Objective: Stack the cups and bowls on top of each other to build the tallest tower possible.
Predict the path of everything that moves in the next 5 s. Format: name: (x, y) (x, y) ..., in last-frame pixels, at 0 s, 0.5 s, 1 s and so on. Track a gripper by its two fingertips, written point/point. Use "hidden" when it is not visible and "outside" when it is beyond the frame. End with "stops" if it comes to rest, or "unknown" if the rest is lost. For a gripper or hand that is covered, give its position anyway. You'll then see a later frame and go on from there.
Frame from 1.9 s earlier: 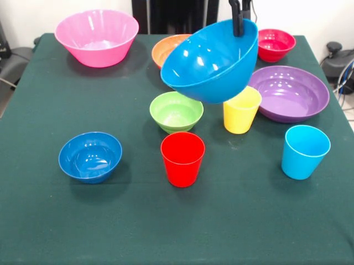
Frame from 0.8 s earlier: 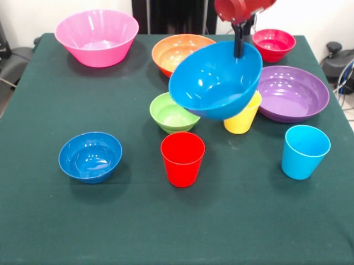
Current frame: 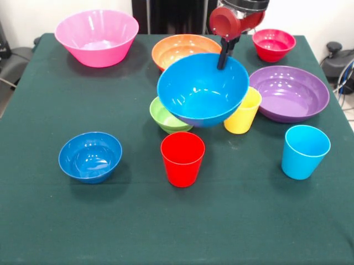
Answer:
large light blue bowl: (203, 89) (189, 89) (172, 86) (163, 87) (151, 89) (143, 91) (145, 89) (167, 84) (187, 83) (181, 87) (168, 85)
small green bowl: (176, 113) (176, 113) (176, 113) (176, 113) (167, 112) (161, 111) (162, 111) (176, 113) (177, 113) (177, 113) (172, 111)
gripper: (227, 65)/(227, 65) (215, 69)/(215, 69) (196, 65)/(196, 65) (184, 63)/(184, 63) (184, 76)/(184, 76) (177, 80)/(177, 80) (176, 78)/(176, 78) (193, 69)/(193, 69) (213, 65)/(213, 65) (205, 69)/(205, 69) (193, 70)/(193, 70)

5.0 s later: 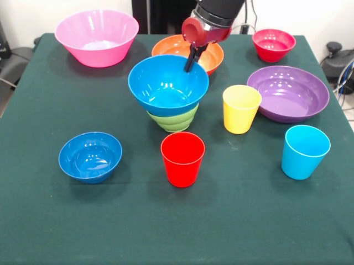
large light blue bowl: (169, 85) (163, 82) (175, 93) (178, 99) stops
small green bowl: (173, 112) (168, 109) (175, 116) (178, 120) stops
gripper: (192, 70)/(192, 70) (193, 74)/(193, 74) (200, 80)/(200, 80) (204, 84)/(204, 84) (206, 89)/(206, 89) (208, 87)/(202, 89) (206, 86)/(195, 90) (207, 86)/(196, 89) (212, 80)/(199, 82) (212, 72)/(198, 73) (208, 63)/(192, 63)

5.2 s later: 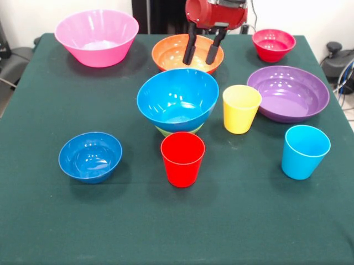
gripper: (210, 63)/(193, 63) (218, 58)/(200, 57) (199, 51)/(178, 50) (186, 53)/(164, 51) (190, 65)/(166, 64) (193, 75)/(168, 74) (186, 81)/(159, 81) (183, 100)/(156, 101) (184, 114)/(160, 117) (187, 122)/(164, 126) (190, 133)/(168, 137)

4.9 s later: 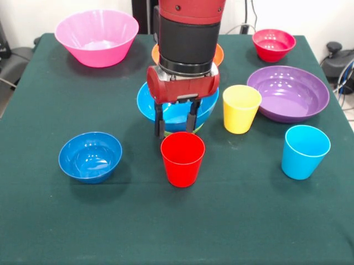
red cup: (183, 159) (183, 159) (183, 159) (183, 159) (183, 159) (189, 165) (194, 169) (187, 162) (166, 129) (124, 104) (138, 93)
gripper: (189, 130)/(167, 134) (192, 143)/(170, 148) (190, 152)/(168, 156) (186, 161)/(165, 166) (185, 173)/(163, 178) (189, 182)/(169, 186) (175, 180)/(175, 180) (172, 177)/(172, 177) (151, 142)/(151, 142) (102, 119)/(102, 119) (125, 110)/(125, 110)

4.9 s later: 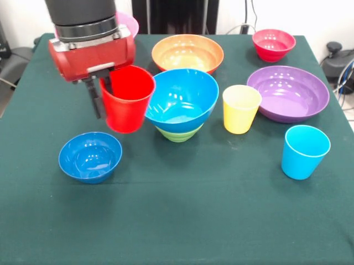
red cup: (127, 98) (162, 80) (179, 66) (180, 61) (180, 61) (180, 62) (180, 65) (182, 73) (188, 84) (187, 88) (183, 88)
gripper: (107, 115)/(107, 115) (153, 99)/(153, 99) (171, 82)/(171, 82) (169, 77)/(169, 77) (169, 78)/(169, 78) (169, 78)/(169, 78) (169, 80)/(169, 80) (170, 87)/(170, 87) (177, 99)/(177, 99) (178, 104)/(178, 104) (167, 101)/(167, 101)

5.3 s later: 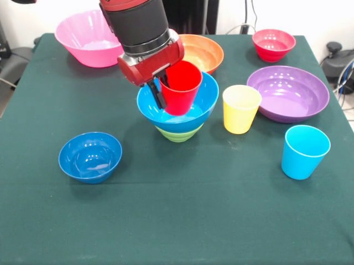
large light blue bowl: (178, 100) (178, 100) (178, 100) (178, 100) (180, 101) (182, 101) (186, 102) (191, 103) (189, 102) (186, 102) (184, 103)
small green bowl: (179, 121) (179, 121) (179, 121) (179, 121) (179, 121) (180, 121) (182, 121) (185, 121) (186, 120) stops
red cup: (180, 87) (183, 89) (189, 92) (191, 93) (192, 96) (194, 100) (196, 104) (200, 107) (196, 106) (185, 104) (176, 104)
gripper: (170, 103)/(170, 103) (173, 105)/(173, 105) (181, 107)/(181, 107) (182, 108)/(182, 108) (183, 111)/(183, 111) (184, 116)/(184, 116) (186, 120)/(186, 120) (192, 123)/(192, 123) (184, 122)/(184, 122) (171, 121)/(171, 121) (164, 119)/(164, 119)

